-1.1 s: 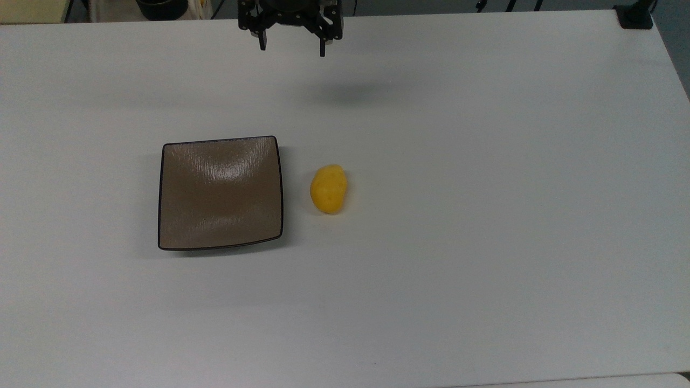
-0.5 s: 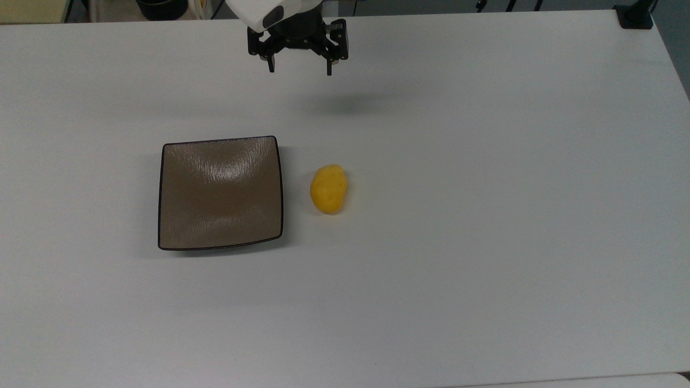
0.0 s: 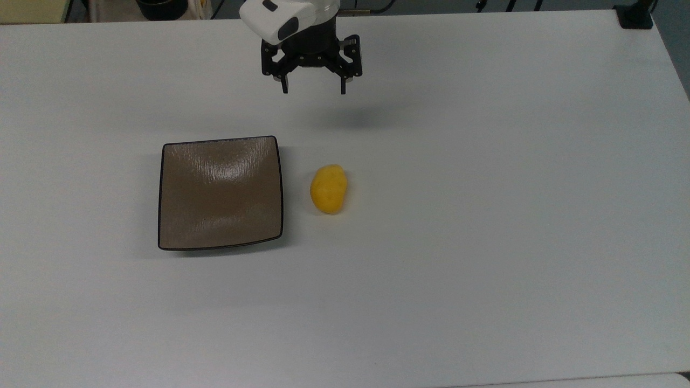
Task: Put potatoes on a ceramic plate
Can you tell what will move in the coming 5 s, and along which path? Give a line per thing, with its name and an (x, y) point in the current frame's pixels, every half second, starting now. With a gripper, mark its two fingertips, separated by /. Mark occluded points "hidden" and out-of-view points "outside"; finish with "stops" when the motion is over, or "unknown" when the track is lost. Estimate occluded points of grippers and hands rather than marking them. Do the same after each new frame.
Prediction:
yellow potato: (329, 190) (329, 190) (329, 190) (329, 190) (333, 192) (329, 187) (316, 180) (272, 178) (229, 188) (206, 191) (231, 192)
gripper: (289, 90)/(341, 91) (311, 131)/(360, 138) (317, 156)/(362, 166) (313, 178)/(357, 189) (318, 185)/(349, 193) (316, 186)/(346, 193) (305, 170)/(336, 178) (259, 167)/(289, 178) (235, 162)/(275, 179) (232, 153)/(276, 172) (262, 101)/(311, 113)

